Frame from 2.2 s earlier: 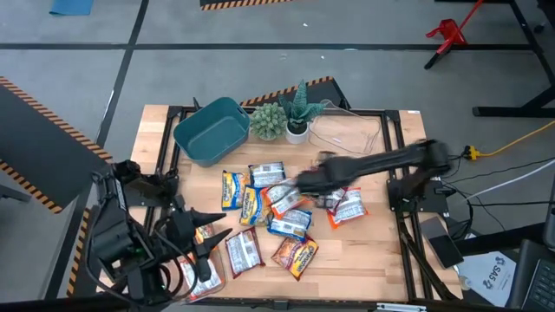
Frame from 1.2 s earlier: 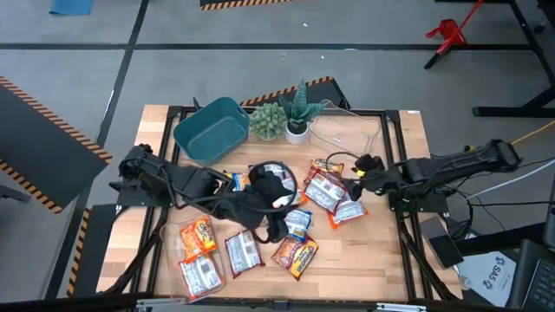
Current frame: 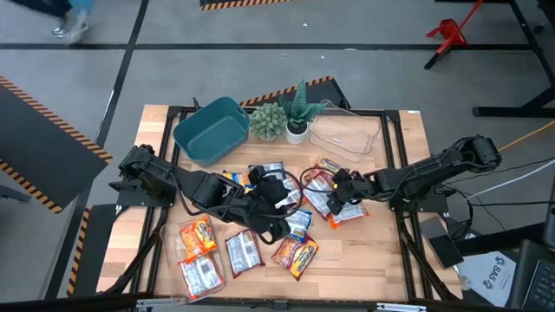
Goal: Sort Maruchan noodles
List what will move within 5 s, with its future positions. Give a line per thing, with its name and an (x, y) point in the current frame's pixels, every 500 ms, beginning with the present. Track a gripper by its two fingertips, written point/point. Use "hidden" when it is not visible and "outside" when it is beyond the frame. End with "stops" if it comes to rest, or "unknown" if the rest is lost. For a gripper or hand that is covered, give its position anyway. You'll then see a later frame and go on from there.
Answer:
robot's left gripper: (291, 191)/(296, 202) (291, 191)/(296, 202) (295, 197)/(300, 208) (309, 188)/(312, 194) (306, 192)/(308, 194) (301, 191)/(302, 193) (301, 190)/(303, 191) (308, 190)/(309, 192) (303, 191)/(304, 193) (312, 188)/(313, 189) (310, 188)/(310, 188)
robot's right gripper: (328, 195)/(332, 191) (327, 189)/(327, 189) (340, 184)/(340, 183) (349, 184)/(357, 177) (349, 177)/(357, 170) (341, 182)/(348, 176) (335, 187)/(342, 182) stops

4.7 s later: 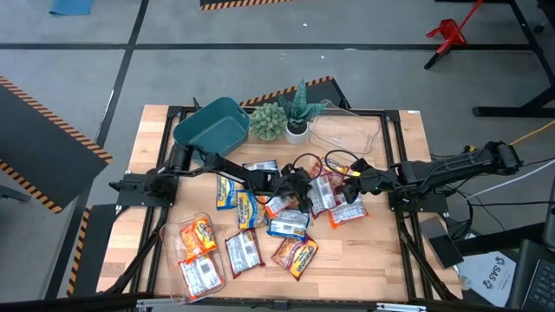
dark red noodle packet: (321, 194) (315, 192) (314, 192) (316, 193) (316, 193) (317, 194) (317, 194) (319, 194) (322, 193) (322, 185) (327, 155)
robot's left gripper: (312, 188)/(312, 188) (305, 189)/(305, 189) (306, 189)/(306, 189) (306, 189)/(306, 189) (307, 187)/(307, 187) (311, 188)/(311, 188) (313, 191)/(313, 191) (314, 195)/(314, 195) (315, 195)/(315, 195) (323, 201)/(323, 201) (317, 186)/(317, 186)
robot's right gripper: (336, 187)/(343, 181) (331, 188)/(337, 182) (326, 189)/(332, 183) (327, 196)/(332, 191) (326, 189)/(332, 184) (325, 189)/(332, 185) (323, 191)/(330, 187) (321, 188)/(328, 184) (324, 188)/(327, 187) (322, 182)/(324, 181) (328, 150)/(329, 150)

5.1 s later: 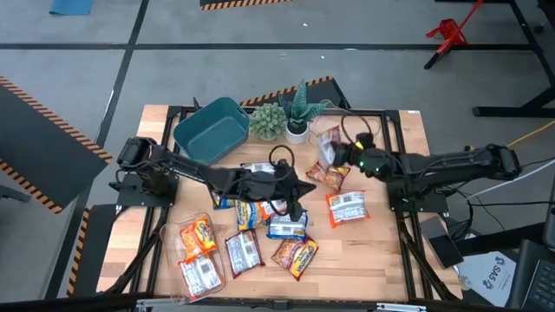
dark red noodle packet: (329, 148) (353, 129) (358, 135) (363, 140) (352, 143) stops
robot's left gripper: (316, 187)/(316, 187) (313, 195)/(313, 195) (313, 194)/(313, 194) (313, 194)/(313, 194) (312, 194)/(312, 194) (308, 189)/(308, 189) (314, 173)/(314, 173) (322, 173)/(322, 173) (314, 173)/(314, 173) (312, 178)/(312, 178) (311, 178)/(311, 178)
robot's right gripper: (332, 141)/(334, 140) (357, 120)/(359, 120) (367, 127)/(370, 127) (365, 133)/(371, 133) (353, 130)/(366, 128) (335, 160)/(344, 151) (337, 172)/(346, 162) (337, 173)/(347, 164) (340, 174)/(349, 166) (340, 174)/(351, 169) (335, 171)/(347, 168)

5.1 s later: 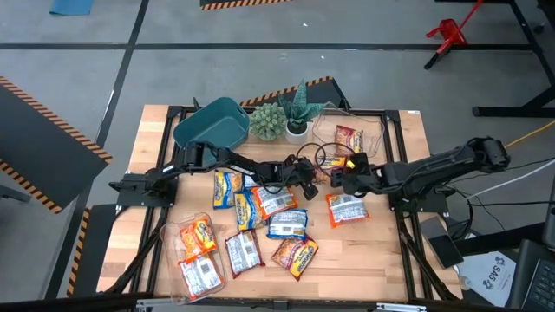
dark red noodle packet: (329, 170) (328, 169) (327, 169) (326, 170) (329, 166) (337, 145) (345, 124) (341, 125) (333, 129) stops
robot's left gripper: (311, 178)/(311, 178) (311, 178)/(311, 178) (311, 177)/(311, 177) (311, 178)/(311, 178) (310, 186)/(310, 186) (310, 193)/(310, 193) (308, 197)/(308, 197) (308, 204)/(308, 204) stops
robot's right gripper: (332, 170)/(344, 168) (335, 170)/(347, 171) (327, 167)/(338, 168) (323, 173)/(327, 173) (320, 174)/(324, 174) (328, 150)/(333, 149) (348, 124)/(353, 122) (341, 129)/(345, 127) (336, 141)/(339, 138) (338, 137)/(348, 126) (346, 134)/(358, 125)

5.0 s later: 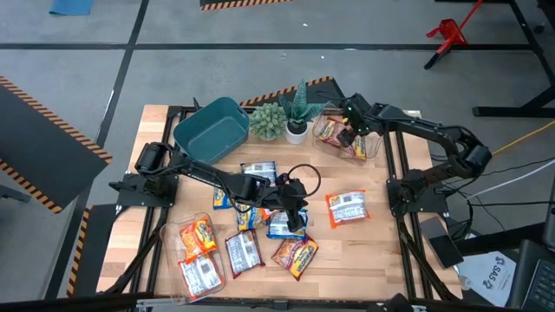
dark red noodle packet: (352, 144) (352, 144) (361, 146) (367, 147) stops
dark red noodle packet: (333, 131) (334, 132) (339, 133) (343, 134) stops
clear plastic container: (347, 134) (347, 134) (354, 136) (359, 137) stops
robot's left gripper: (308, 204)/(308, 204) (308, 202)/(308, 202) (308, 202)/(308, 202) (307, 206)/(307, 206) (270, 204)/(270, 204) (268, 194)/(268, 194) (263, 198)/(263, 198) stops
robot's right gripper: (346, 134)/(358, 125) (352, 139)/(353, 139) (365, 144)/(365, 144) (352, 143)/(352, 143) (340, 174)/(340, 174) (328, 209)/(328, 199) (314, 212)/(313, 199) (303, 206)/(299, 194) (293, 206)/(286, 194) (284, 205)/(278, 195) (281, 196)/(280, 193)

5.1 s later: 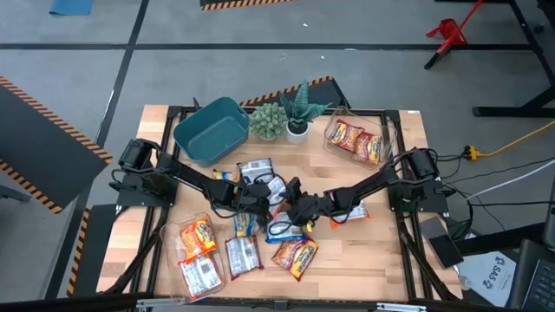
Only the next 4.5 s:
orange noodle packet: (271, 195) (271, 198) (235, 245) (199, 268) stops
robot's left gripper: (268, 202)/(268, 202) (276, 200)/(276, 200) (273, 212)/(273, 212) (249, 224)/(249, 224) (240, 225)/(240, 225) (241, 222)/(241, 222) (241, 222)/(241, 222) (240, 226)/(240, 226) (233, 234)/(233, 234) (239, 235)/(239, 235)
robot's right gripper: (281, 195)/(281, 194) (279, 199)/(279, 199) (248, 238)/(248, 238) (212, 260)/(212, 259) (206, 241)/(206, 240) (206, 240)/(206, 238) (203, 234)/(201, 224) (201, 234)/(197, 220) (212, 249)/(207, 237) (208, 238)/(207, 235)

